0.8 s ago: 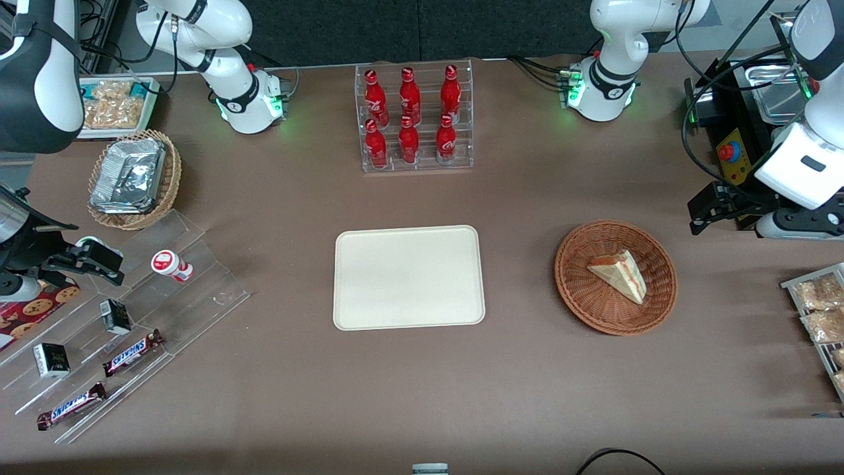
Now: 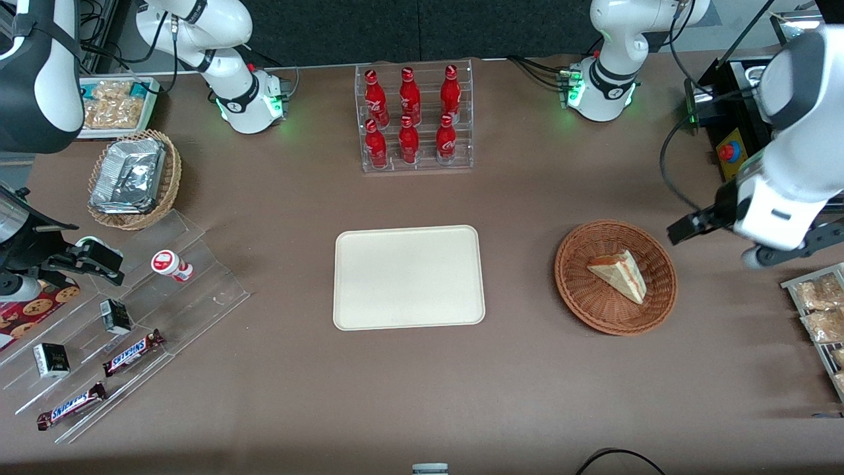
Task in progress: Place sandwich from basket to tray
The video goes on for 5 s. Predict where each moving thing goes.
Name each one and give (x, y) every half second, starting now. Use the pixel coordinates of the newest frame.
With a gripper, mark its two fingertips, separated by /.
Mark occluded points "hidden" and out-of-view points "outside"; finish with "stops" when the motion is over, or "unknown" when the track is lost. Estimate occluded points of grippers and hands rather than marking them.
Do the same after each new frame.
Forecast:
triangular sandwich: (620, 274) (620, 274) (620, 274) (620, 274) (618, 280) (571, 269) (501, 272) (431, 274) (414, 274) stops
gripper: (673, 241)/(718, 224) (634, 271)/(662, 244) (613, 276)/(636, 252) (610, 279)/(629, 258) (615, 275)/(621, 268) (567, 256)/(573, 253) (475, 241)/(483, 241) (424, 252)/(430, 252) (408, 259)/(415, 259) (404, 265)/(423, 266) (405, 273)/(444, 271)

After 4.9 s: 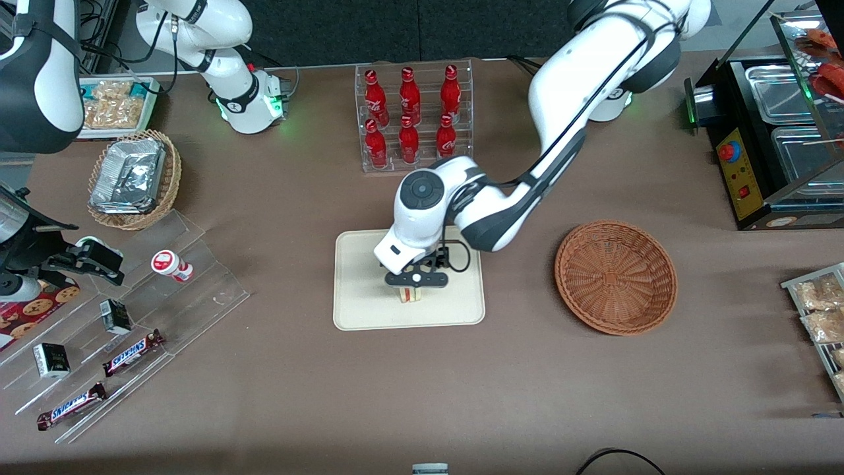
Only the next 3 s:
gripper: (395, 271)/(432, 271) (475, 275)/(519, 273) (577, 259)/(619, 257) (655, 213)/(704, 207) (683, 194)/(736, 187) (682, 193)/(735, 187) (702, 191)/(760, 190)

